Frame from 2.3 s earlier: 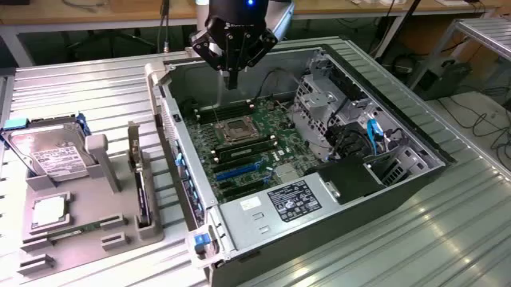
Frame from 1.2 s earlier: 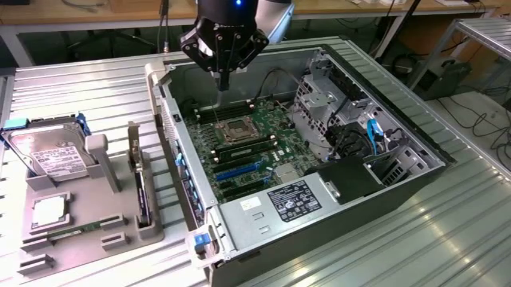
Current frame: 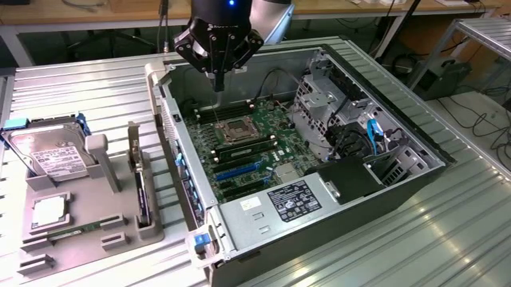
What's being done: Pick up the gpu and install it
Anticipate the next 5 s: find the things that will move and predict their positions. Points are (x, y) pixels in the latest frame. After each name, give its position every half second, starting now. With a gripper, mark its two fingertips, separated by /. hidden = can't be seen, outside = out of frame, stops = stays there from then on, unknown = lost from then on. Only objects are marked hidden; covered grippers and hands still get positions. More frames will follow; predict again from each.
gripper: (218, 88)/(218, 88) (217, 88)/(216, 88) (215, 88)/(215, 88) (213, 88)/(213, 89) (212, 89)/(212, 89) (210, 89)/(210, 89) (209, 89)/(209, 89) (207, 89)/(207, 90) stops

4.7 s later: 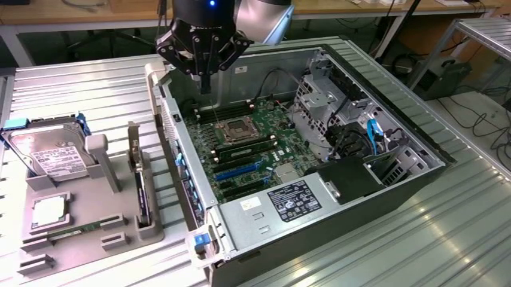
gripper: (204, 90)/(204, 90) (203, 90)/(202, 90) (202, 90)/(201, 90) (200, 91)/(200, 91) (199, 91)/(199, 91) (198, 91)/(197, 91) (196, 91)/(196, 91) (194, 92)/(194, 92) stops

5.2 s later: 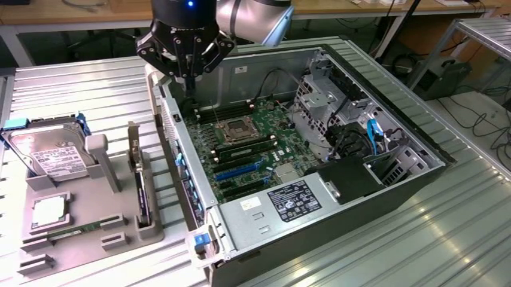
gripper: (190, 92)/(189, 92) (189, 93)/(188, 93) (187, 93)/(187, 93) (186, 93)/(186, 93) (185, 93)/(184, 93) (183, 93)/(183, 94) (182, 94)/(182, 94) (181, 94)/(180, 94) stops

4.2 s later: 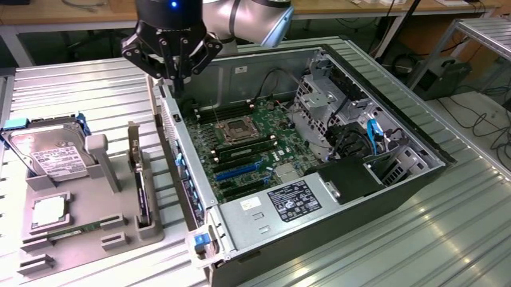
gripper: (179, 94)/(179, 94) (178, 94)/(178, 94) (177, 95)/(176, 95) (175, 95)/(175, 95) (174, 95)/(174, 95) (173, 95)/(172, 95) (171, 95)/(171, 95) stops

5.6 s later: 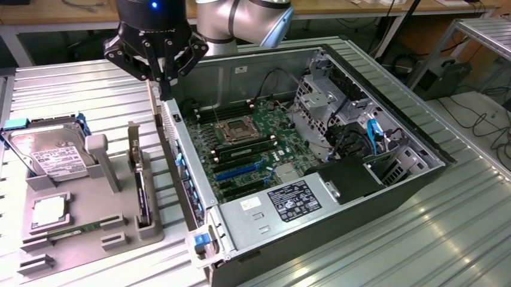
gripper: (166, 96)/(166, 96) (165, 96)/(165, 96) (164, 97)/(164, 97) (163, 97)/(163, 97) (162, 97)/(162, 97) (161, 97)/(160, 97) (160, 97)/(159, 97) (158, 98)/(158, 98) (157, 98)/(157, 98) stops

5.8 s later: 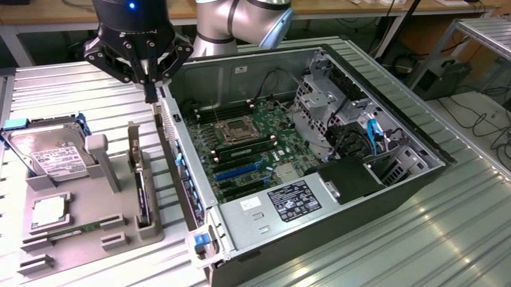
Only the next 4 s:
gripper: (152, 99)/(152, 99) (151, 99)/(150, 99) (150, 99)/(149, 99) (148, 99)/(147, 99) (147, 100)/(146, 100) (145, 100)/(145, 100) stops

